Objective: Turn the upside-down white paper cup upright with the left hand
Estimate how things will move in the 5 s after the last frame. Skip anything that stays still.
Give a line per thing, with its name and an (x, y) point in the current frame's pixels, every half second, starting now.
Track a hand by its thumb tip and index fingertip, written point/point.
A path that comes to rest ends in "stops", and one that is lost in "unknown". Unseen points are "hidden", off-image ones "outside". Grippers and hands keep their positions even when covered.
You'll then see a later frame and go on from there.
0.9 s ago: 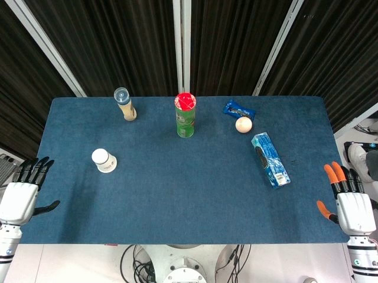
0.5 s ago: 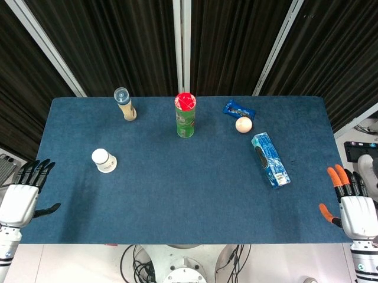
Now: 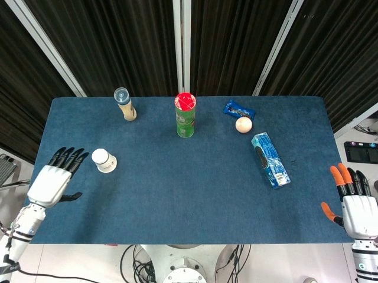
white paper cup: (104, 161) (104, 161) (104, 161) (104, 162) (115, 165) (121, 170) (123, 171) (122, 168) (124, 160) (124, 159) (127, 160)
left robot hand: (81, 193)/(88, 153) (93, 175)/(110, 140) (96, 170)/(112, 144) (101, 169)/(112, 148) (109, 171)/(117, 152) (118, 179)/(119, 159) (120, 181)/(122, 159) (118, 181)/(123, 154) (118, 178)/(128, 146) (126, 174)/(135, 144) (132, 171)/(138, 148)
right robot hand: (323, 203)/(332, 167) (327, 201)/(337, 165) (327, 201)/(338, 165) (329, 201)/(340, 165) (328, 202)/(340, 165) (327, 202)/(338, 166) (326, 202)/(337, 166) (326, 202)/(339, 166) stops

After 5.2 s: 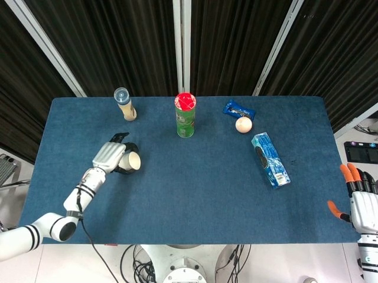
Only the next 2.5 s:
white paper cup: (129, 161) (119, 160) (102, 160) (100, 162) stops
left robot hand: (133, 171)/(138, 152) (124, 166)/(122, 148) (107, 165)/(101, 147) (104, 169)/(97, 149) (99, 170)/(90, 143) (89, 173)/(77, 139)
right robot hand: (330, 202)/(342, 166) (325, 202)/(337, 166) (322, 202)/(333, 166) (321, 202)/(331, 166) (321, 203)/(331, 166) (324, 202)/(334, 166)

